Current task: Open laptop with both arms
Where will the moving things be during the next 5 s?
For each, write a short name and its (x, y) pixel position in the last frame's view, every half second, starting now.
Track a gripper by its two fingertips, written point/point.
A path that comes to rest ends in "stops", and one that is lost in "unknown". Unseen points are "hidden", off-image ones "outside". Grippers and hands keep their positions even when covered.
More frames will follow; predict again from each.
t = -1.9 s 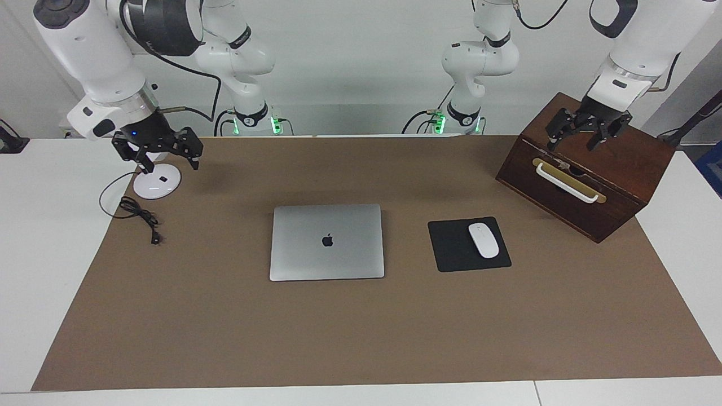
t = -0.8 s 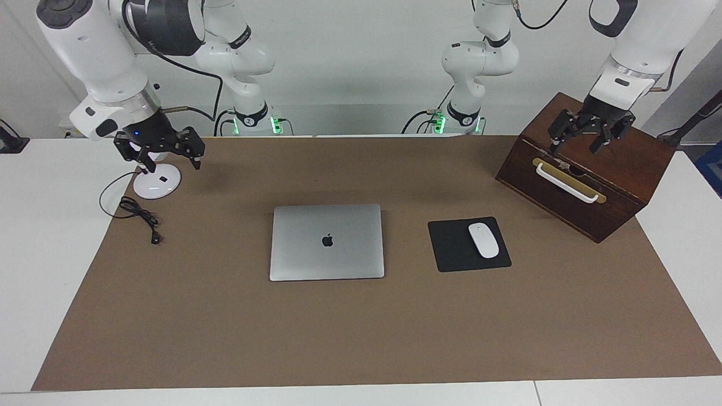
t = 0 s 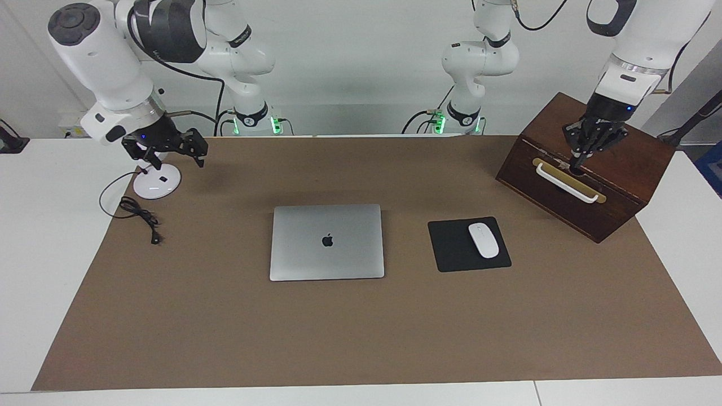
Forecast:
robot's left gripper: (576, 163)/(576, 163) (569, 178)/(569, 178) (527, 196)/(527, 196) (484, 205)/(484, 205) (444, 199)/(444, 199) (411, 196)/(412, 196) (391, 196)/(391, 197) (383, 199)/(383, 199) (376, 201)/(377, 201) (371, 210)/(371, 210) (371, 212)/(371, 212)
robot's right gripper: (160, 166)/(199, 164) (171, 171)/(208, 169) (184, 183)/(220, 180) (209, 185)/(244, 182) (239, 178)/(269, 182) (266, 179)/(289, 189) (285, 188)/(301, 201) (297, 190)/(310, 204) (308, 193)/(317, 207) stops

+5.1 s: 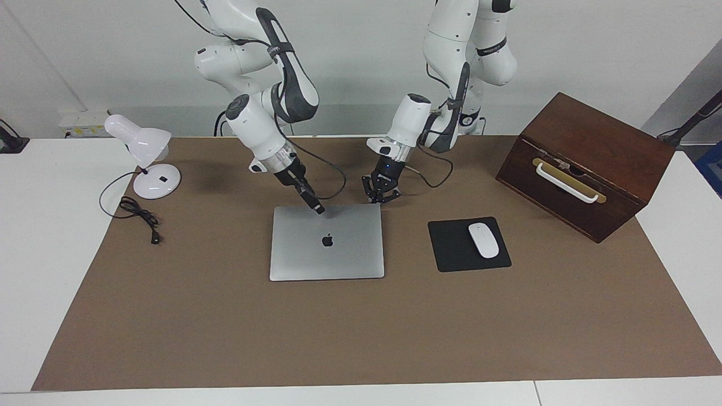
robot's right gripper: (312, 196)/(321, 211) (313, 194)/(322, 210) (314, 193)/(324, 209) (322, 195)/(333, 210) (319, 203)/(332, 217) (316, 207)/(329, 220) (317, 209)/(330, 222) (318, 215)/(330, 228) (320, 215)/(332, 229) (312, 224)/(323, 238) (304, 235)/(313, 249)

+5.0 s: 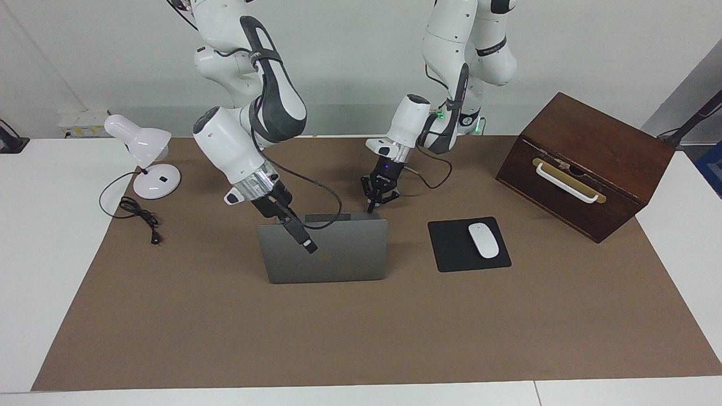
robot's left gripper: (369, 213)/(370, 213) (369, 213)/(370, 213) (369, 213)/(370, 213) (369, 213)/(370, 213) (369, 213)/(370, 213) (369, 213)/(370, 213) (369, 213)/(370, 213) (369, 213)/(370, 213) (370, 209)/(371, 209) (385, 200)/(385, 200) (422, 201)/(422, 201)
robot's right gripper: (304, 235)/(313, 250) (296, 244)/(306, 258) (293, 250)/(302, 264) (292, 258)/(299, 274) (292, 260)/(299, 276) (292, 265)/(300, 280) (301, 251)/(313, 264) (295, 229)/(315, 240) (282, 220)/(308, 229) (265, 209)/(296, 215) (243, 200)/(278, 203)

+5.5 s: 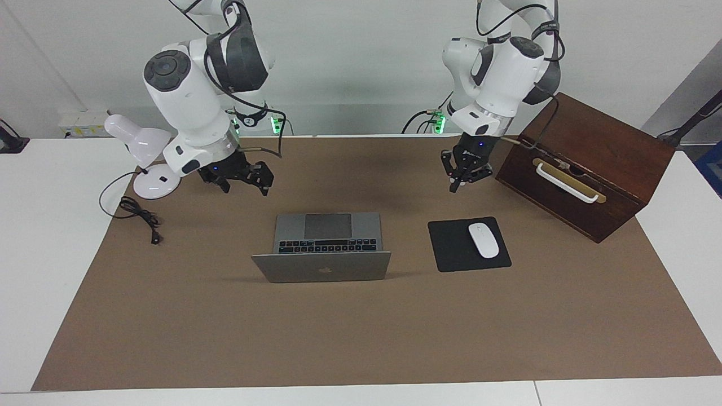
robot's left gripper: (462, 186)/(463, 186) (496, 172)/(497, 172) (534, 166)/(540, 167) (540, 160)/(573, 163) (547, 158)/(581, 160) (553, 152)/(588, 153) (564, 139)/(601, 139) (560, 142)/(597, 141) stops
robot's right gripper: (222, 191)/(257, 194) (220, 191)/(256, 194) (196, 178)/(234, 180) (188, 173)/(227, 173) (181, 173)/(220, 173) (180, 173)/(219, 173) (174, 174)/(213, 175) (172, 171)/(211, 172) stops

